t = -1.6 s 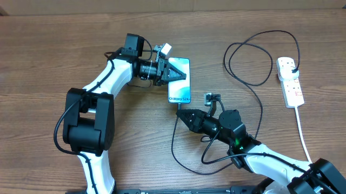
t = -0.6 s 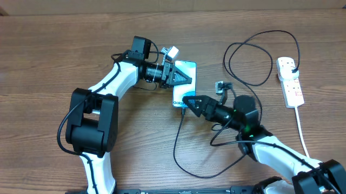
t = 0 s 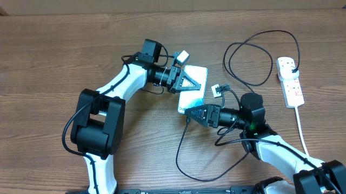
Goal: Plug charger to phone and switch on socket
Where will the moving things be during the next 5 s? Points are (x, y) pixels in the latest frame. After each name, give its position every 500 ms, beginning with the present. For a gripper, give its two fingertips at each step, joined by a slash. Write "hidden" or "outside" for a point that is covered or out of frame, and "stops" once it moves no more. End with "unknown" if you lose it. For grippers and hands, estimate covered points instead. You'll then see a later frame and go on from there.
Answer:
Galaxy smartphone with blue screen: (192, 89) (194, 90) (195, 91) (195, 93) (207, 106) (209, 107) (208, 108) (203, 107) (198, 105) (193, 104) (188, 102)
robot's left gripper: (200, 87)/(200, 87) (202, 89)/(202, 89) (202, 88)/(203, 88) (200, 90)/(205, 86) (191, 86)/(203, 85) (186, 85)/(201, 84) (186, 85)/(201, 84) (178, 82)/(196, 83) (188, 83)/(200, 81) (180, 75)/(182, 69) (179, 74)/(182, 69)
robot's right gripper: (186, 112)/(190, 111) (188, 105)/(189, 105) (189, 105)/(189, 105) (190, 108)/(190, 108) (200, 117)/(200, 117) (203, 118)/(204, 118) (202, 120)/(202, 120) (201, 119)/(201, 119) (194, 117)/(194, 117) (178, 113)/(181, 114) (176, 109)/(182, 112)

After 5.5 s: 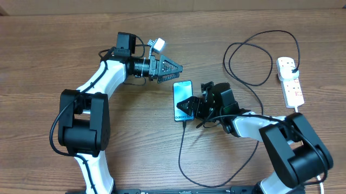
robot's left gripper: (179, 74)/(182, 69) (179, 74)/(182, 69) (179, 74)/(182, 69) (177, 74)/(183, 68) (177, 74)/(183, 68) (177, 74)/(183, 68) (177, 74)/(183, 68) (176, 74)/(183, 68) (167, 73)/(180, 68) (148, 71)/(167, 67) (138, 70)/(159, 66)
robot's right gripper: (180, 106)/(189, 111) (183, 103)/(196, 109) (183, 100)/(201, 108) (179, 105)/(196, 113) (176, 107)/(193, 115) (177, 97)/(194, 104) (176, 97)/(193, 104) (186, 105)/(206, 114) (199, 103)/(222, 109) (220, 97)/(244, 107) (286, 74)/(310, 94)

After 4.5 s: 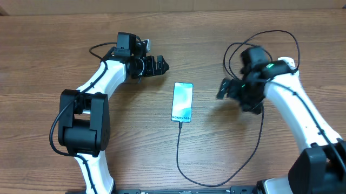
robot's left gripper: (148, 71)/(167, 67) (138, 70)/(159, 66) stops
robot's right gripper: (220, 97)/(244, 107) (286, 74)/(310, 94) (309, 76)/(327, 98) (305, 82)/(321, 103) (300, 80)/(315, 101) (298, 81)/(312, 101) (298, 81)/(312, 102) (294, 83)/(309, 103) (287, 89)/(304, 108) (287, 85)/(307, 102) (285, 81)/(306, 96)

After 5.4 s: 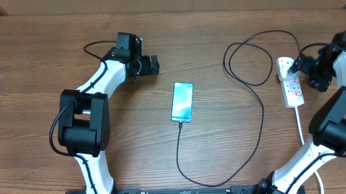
robot's left gripper: (137, 70)/(158, 66) (137, 70)/(158, 66) (137, 70)/(158, 66) (144, 56)/(167, 55) (154, 44)/(180, 46) (145, 45)/(172, 46) (136, 84)/(161, 85) (129, 102)/(152, 102) (119, 116)/(142, 115) (109, 130)/(132, 125) (96, 122)/(122, 118)

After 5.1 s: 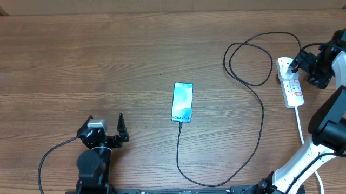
robot's right gripper: (291, 66)/(311, 81) (291, 66)/(311, 81) (291, 66)/(311, 81) (291, 66)/(311, 81) (317, 41)/(341, 58) (336, 34)/outside (263, 75)/(290, 82) (243, 105)/(266, 107) (239, 119)/(261, 122) (241, 113)/(265, 113) (247, 110)/(273, 107)

